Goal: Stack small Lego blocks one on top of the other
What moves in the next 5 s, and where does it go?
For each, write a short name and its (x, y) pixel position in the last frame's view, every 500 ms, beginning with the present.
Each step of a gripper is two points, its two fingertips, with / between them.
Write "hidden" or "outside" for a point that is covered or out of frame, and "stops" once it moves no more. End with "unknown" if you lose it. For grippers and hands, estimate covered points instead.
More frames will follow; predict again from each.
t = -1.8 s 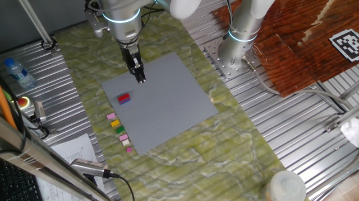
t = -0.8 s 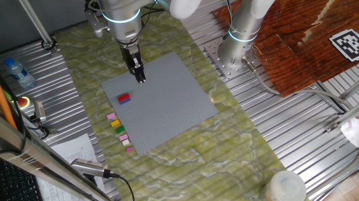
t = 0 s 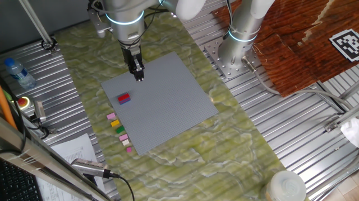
gripper: (139, 81)/(131, 66) (136, 77)/(133, 72) (135, 75)/(135, 75) stops

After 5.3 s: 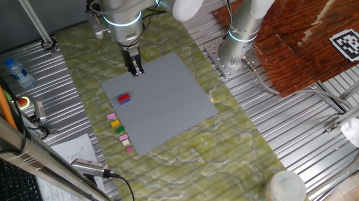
gripper: (135, 75)/(135, 75) (135, 75)/(135, 75) (135, 75)/(135, 75) (135, 76)/(135, 76) (135, 76)/(135, 76) (135, 76)/(135, 76) (135, 76)/(135, 76) (135, 77)/(135, 77) (135, 77)/(135, 77) (131, 82)/(131, 82) (118, 95)/(118, 95)

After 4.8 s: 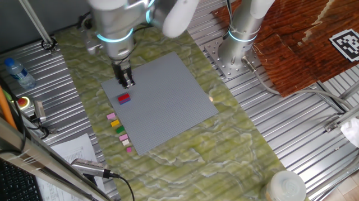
gripper: (126, 87)/(126, 87) (114, 101)/(114, 101) (112, 105)/(112, 105) (111, 111)/(110, 108) (110, 114)/(108, 111) (110, 114)/(108, 111) (110, 114)/(108, 110) (110, 114)/(108, 110) (111, 114)/(109, 110) (112, 114)/(110, 110) (112, 116)/(111, 113)

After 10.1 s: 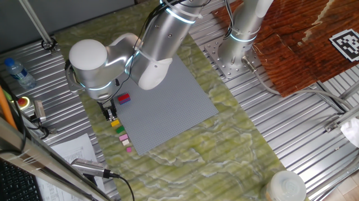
light pink Lego brick: (112, 117) (112, 117) (112, 117) (114, 106) (122, 95) (124, 94) (126, 94) stops
gripper: (111, 117)/(110, 114) (111, 118)/(110, 114) (111, 117)/(110, 114) (111, 110)/(110, 107) (121, 96)/(120, 93) (122, 95)/(121, 93) stops

